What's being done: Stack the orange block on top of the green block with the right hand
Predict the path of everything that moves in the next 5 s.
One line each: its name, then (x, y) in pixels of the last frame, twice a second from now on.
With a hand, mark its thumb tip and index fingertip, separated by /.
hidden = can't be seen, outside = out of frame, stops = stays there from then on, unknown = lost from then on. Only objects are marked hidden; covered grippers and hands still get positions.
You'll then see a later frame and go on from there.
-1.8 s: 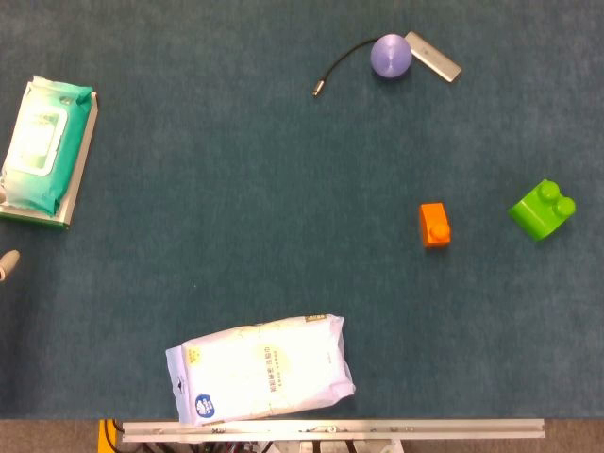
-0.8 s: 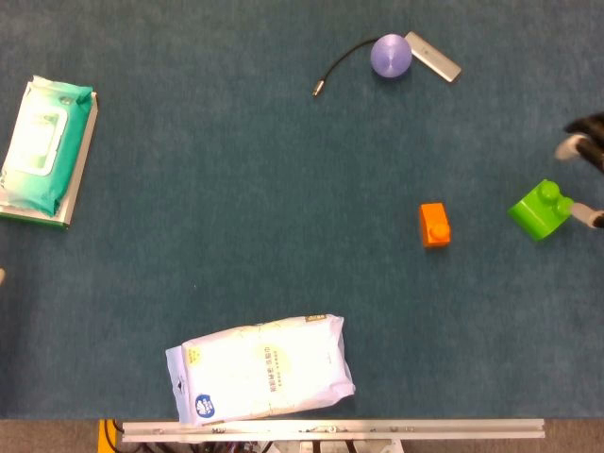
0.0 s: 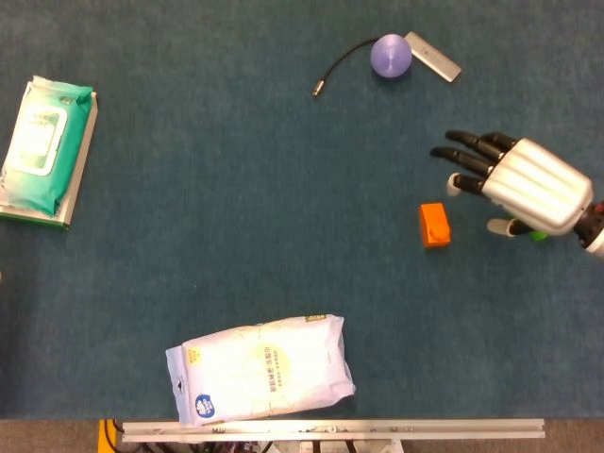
left robot hand: (0, 276)/(0, 220) (2, 258)/(0, 203) (5, 241)/(0, 185) (9, 231)/(0, 174) (6, 232)/(0, 176) (3, 236)/(0, 179) (1, 238)/(0, 181) outside outside outside outside
right robot hand: (490, 225)/(453, 193) (484, 229)/(444, 203) (482, 233)/(440, 212) (483, 235)/(438, 218) (477, 233)/(430, 219) (464, 232)/(417, 220) (453, 231)/(409, 220) (450, 232)/(405, 222) (446, 232)/(403, 223) (448, 232)/(411, 223) (448, 227)/(416, 218)

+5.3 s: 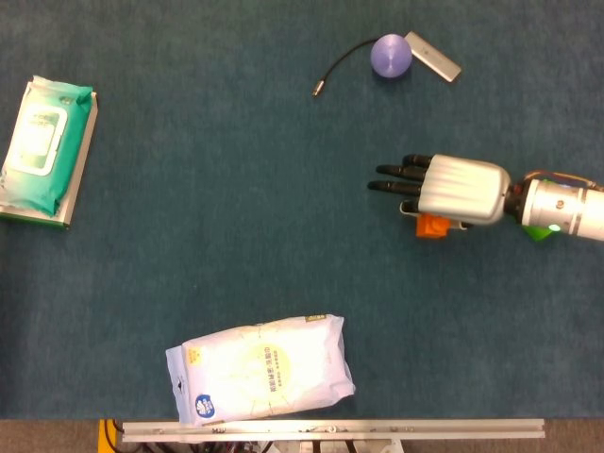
orange block: (433, 216) (445, 206) (466, 197) (478, 195) (486, 193) (501, 192) (511, 201) (514, 216) (515, 244) (518, 251) (526, 251)
left robot hand: outside (0, 238)/(0, 181) (2, 239)/(0, 183) (3, 241)/(0, 185) (5, 242)/(0, 185) (7, 242)/(0, 185) (8, 244)/(0, 187) (8, 247)/(0, 190) stops
right robot hand: (447, 223)/(415, 213) (460, 212)/(427, 197) (480, 204)/(452, 185) (491, 204)/(465, 183) (500, 204)/(475, 181) (513, 205)/(492, 179) (521, 216)/(504, 188) (522, 231)/(508, 202) (524, 256)/(509, 229) (526, 262)/(511, 237) (534, 263)/(520, 238)

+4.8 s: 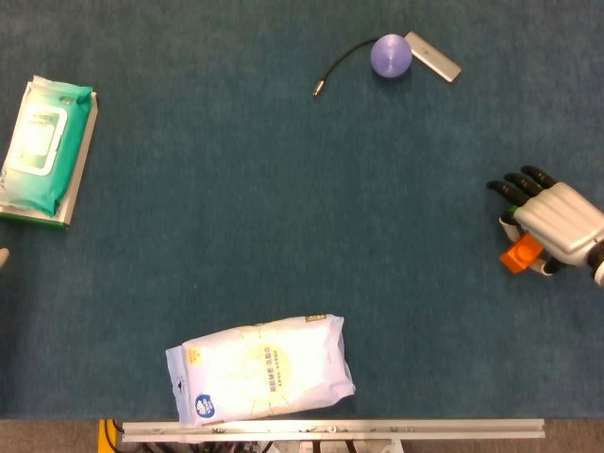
orange block: (523, 252) (532, 250) (549, 244) (560, 243) (562, 228) (570, 204) (580, 187) (577, 182) (575, 179) stops
green block: (542, 210) (546, 207) (555, 201) (558, 197) stops
right robot hand: (531, 264)/(516, 239) (541, 262)/(526, 236) (558, 255)/(545, 230) (568, 255)/(555, 228) (570, 243)/(558, 213) (575, 220)/(570, 188) (582, 204)/(583, 171) (578, 198)/(579, 167) (576, 194)/(576, 165) stops

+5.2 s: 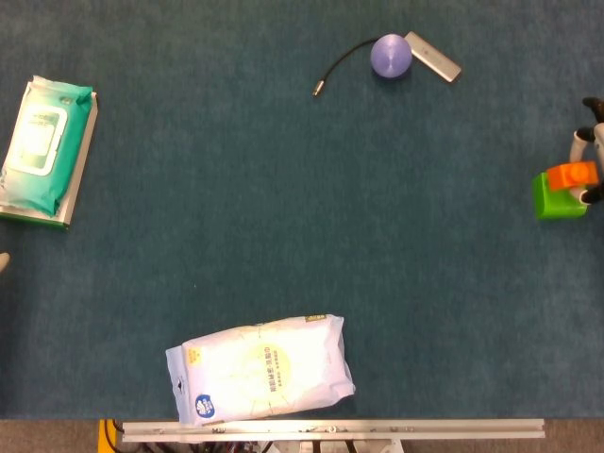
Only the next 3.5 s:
orange block: (572, 176) (572, 179) (570, 180) (566, 181) (568, 185) stops
left robot hand: (8, 256)/(0, 199) (7, 257)/(0, 200) (7, 256)/(0, 199) (6, 257)/(0, 200) (6, 259)/(0, 202) (8, 256)/(0, 199) (7, 249)/(0, 193) (18, 225)/(10, 169)
right robot hand: (572, 192)/(574, 161) (570, 195)/(573, 165) (570, 195)/(572, 165) (566, 196)/(568, 166) (568, 200)/(569, 170) (578, 209)/(571, 162) (589, 198)/(581, 122) outside

